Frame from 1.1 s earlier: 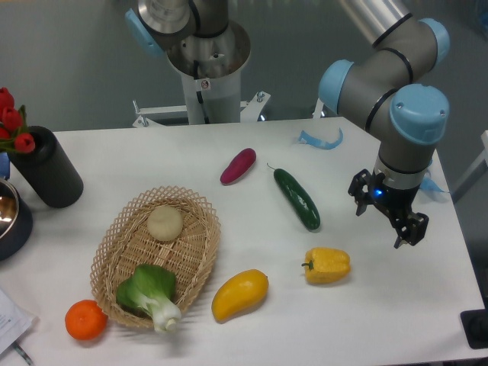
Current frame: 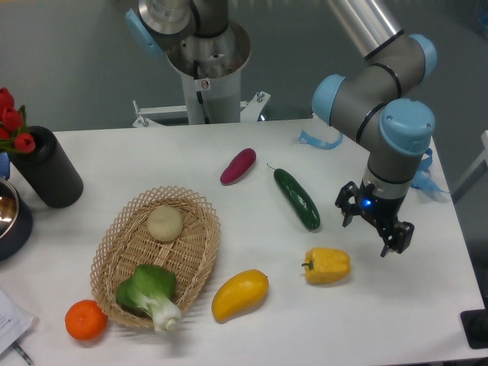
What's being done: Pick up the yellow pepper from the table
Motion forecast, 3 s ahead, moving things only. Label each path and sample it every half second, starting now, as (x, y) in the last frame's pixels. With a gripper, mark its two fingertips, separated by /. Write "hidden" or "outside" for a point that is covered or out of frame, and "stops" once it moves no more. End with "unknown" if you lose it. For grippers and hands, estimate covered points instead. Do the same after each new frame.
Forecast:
yellow pepper: (327, 265) (327, 265) (327, 265) (326, 265) (325, 264) (334, 258) (341, 250)
gripper: (384, 251)/(348, 224) (375, 269)/(349, 236) (359, 275)/(336, 241) (349, 276)/(327, 242) (338, 266)/(332, 257) (348, 257)/(343, 252) (358, 247)/(354, 243)

